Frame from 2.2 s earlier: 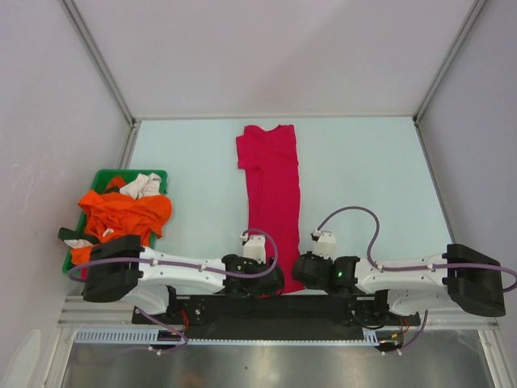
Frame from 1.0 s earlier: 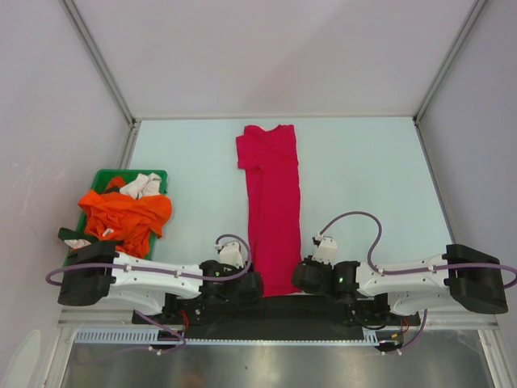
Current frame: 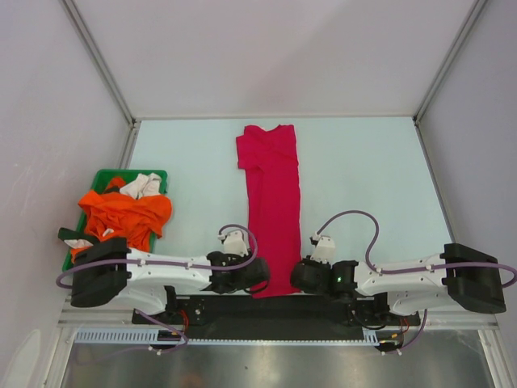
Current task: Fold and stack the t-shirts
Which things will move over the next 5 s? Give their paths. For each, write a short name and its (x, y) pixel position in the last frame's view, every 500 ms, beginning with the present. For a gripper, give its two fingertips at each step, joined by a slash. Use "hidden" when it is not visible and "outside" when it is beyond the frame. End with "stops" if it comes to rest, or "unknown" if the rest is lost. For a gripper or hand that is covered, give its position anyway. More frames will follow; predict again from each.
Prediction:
crimson t-shirt: (272, 207) (272, 207) (272, 207) (272, 207) (273, 205) (272, 193) (271, 183) (271, 176) (271, 173) stops
robot's left gripper: (248, 278)/(257, 275) (251, 286)/(261, 283) (254, 290)/(254, 290) (251, 287)/(251, 287) (253, 280)/(253, 280) (250, 256)/(250, 256) (247, 214)/(247, 214) (245, 178)/(245, 178) (248, 165)/(248, 165) (246, 163)/(246, 163) (233, 170)/(250, 165)
robot's right gripper: (302, 282)/(302, 282) (302, 282)/(302, 282) (302, 282)/(302, 282) (308, 282)/(308, 282) (312, 281)/(312, 281) (312, 252)/(312, 252) (310, 204)/(310, 204) (304, 169)/(304, 169) (303, 164)/(303, 164) (298, 161)/(298, 161) (292, 169)/(313, 172)

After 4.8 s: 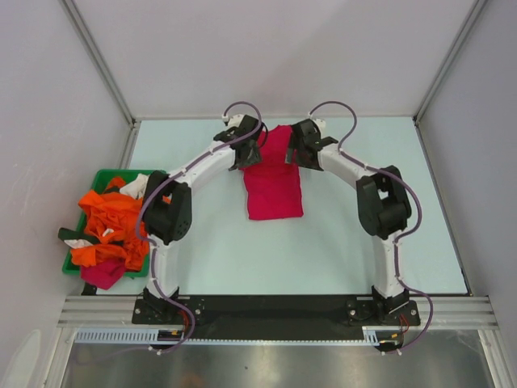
crimson t-shirt: (271, 171) (271, 171) (271, 171) (271, 171) (271, 171) (271, 171) (271, 171) (271, 171) (269, 179) (265, 197) (263, 209)
robot's left gripper: (237, 165)/(253, 161) (244, 203)/(260, 200) (244, 213)/(260, 210) (248, 216)/(264, 212) (249, 221)/(264, 217) (248, 217)/(252, 216) (245, 218)/(251, 217) (251, 218)/(251, 218) (249, 222)/(249, 222) (248, 252)/(248, 252) (245, 264)/(245, 264)
robot's right gripper: (292, 162)/(313, 166) (293, 206)/(310, 208) (297, 215)/(311, 216) (298, 214)/(310, 216) (298, 213)/(307, 214) (299, 213)/(303, 213) (299, 213)/(301, 213) (299, 213)/(300, 213) (301, 218)/(301, 218) (301, 246)/(301, 246) (296, 258)/(296, 258)

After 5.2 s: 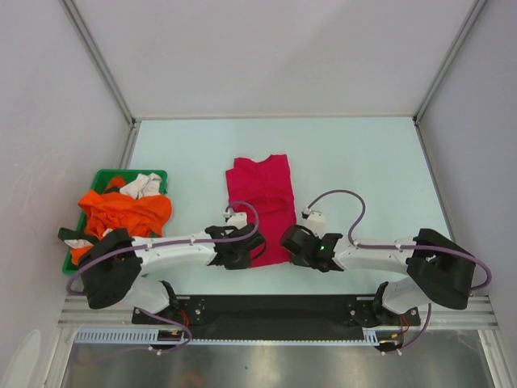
robot's left gripper: (243, 264)/(243, 264) (231, 241)/(249, 239) (238, 221)/(248, 219) (237, 223)/(247, 221) (236, 226)/(245, 224) (235, 227)/(245, 225) (235, 232)/(250, 229) (243, 252)/(255, 249) (246, 255)/(259, 251) (245, 261)/(261, 257) (244, 262)/(260, 258)
robot's right gripper: (295, 258)/(295, 258) (285, 248)/(302, 248) (294, 209)/(294, 209) (279, 201)/(279, 201) (273, 205)/(273, 205) (277, 189)/(277, 189) (276, 195)/(292, 196) (305, 244)/(310, 244) (297, 247)/(305, 248) (299, 258)/(307, 258) (295, 260)/(304, 260)

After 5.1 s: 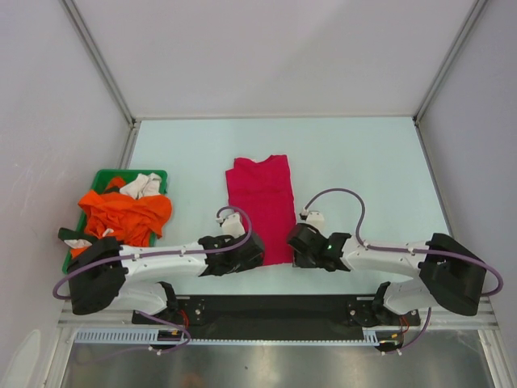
crimson t-shirt: (263, 211) (263, 211) (263, 211) (263, 212) (263, 213) (264, 214) (265, 211) (266, 205) (267, 199) (269, 193) (268, 191)
robot's left gripper: (244, 262)/(260, 258) (243, 263)/(258, 259) (243, 264)/(258, 260) (236, 269)/(251, 264) (233, 269)/(247, 265) (248, 265)/(248, 265) (247, 276)/(247, 276) (249, 250)/(249, 250) (240, 210)/(240, 210) (244, 176)/(244, 176) (239, 173)/(239, 173)
robot's right gripper: (294, 260)/(303, 260) (290, 256)/(295, 256) (294, 257)/(294, 257) (295, 259)/(295, 259) (296, 259)/(296, 259) (297, 259)/(297, 259) (303, 270)/(303, 270) (301, 243)/(301, 243) (300, 200)/(300, 200) (298, 172)/(298, 172) (292, 169)/(292, 169)

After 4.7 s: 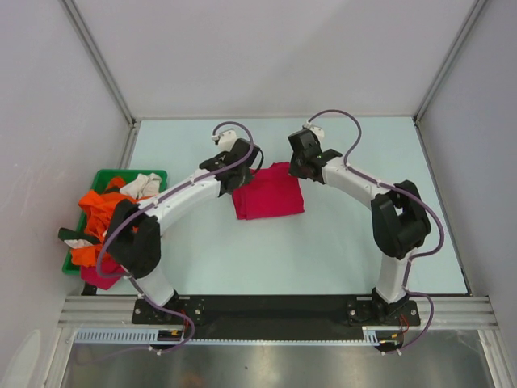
robot's left gripper: (241, 176)/(241, 176) (240, 175)/(240, 175) (241, 177)/(241, 177) (224, 171)/(237, 165) (249, 178)/(255, 176) (246, 168)/(252, 165) (249, 177)/(255, 175) (241, 159)/(254, 155) (255, 190)/(266, 188) (249, 204)/(260, 201) (246, 204)/(256, 200)
robot's right gripper: (295, 171)/(295, 171) (292, 169)/(292, 169) (293, 171)/(293, 171) (288, 162)/(295, 164) (283, 176)/(283, 176) (281, 164)/(281, 164) (284, 169)/(284, 169) (285, 155)/(297, 158) (300, 187)/(311, 189) stops

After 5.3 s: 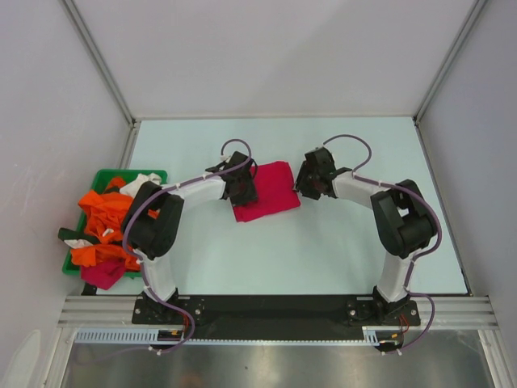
crimson t-shirt: (264, 191) (264, 191) (263, 192) (263, 192) (263, 192) (274, 192) (294, 192) (334, 186) (362, 185) (382, 187) (384, 189)
robot's left gripper: (244, 204)/(254, 201) (243, 204)/(253, 201) (243, 204)/(253, 201) (243, 204)/(253, 201) (243, 204)/(252, 201) (241, 204)/(256, 200) (237, 198)/(255, 195) (235, 207)/(253, 205) (239, 211)/(257, 209) (243, 220)/(260, 218) (245, 223)/(261, 222)
robot's right gripper: (294, 189)/(303, 193) (291, 165)/(301, 170) (289, 189)/(298, 193) (286, 191)/(295, 195) (289, 194)/(289, 194) (297, 193)/(297, 193) (324, 187)/(324, 187) (365, 176)/(365, 176) (394, 177)/(394, 177) (419, 179)/(419, 179) (418, 184)/(418, 184)

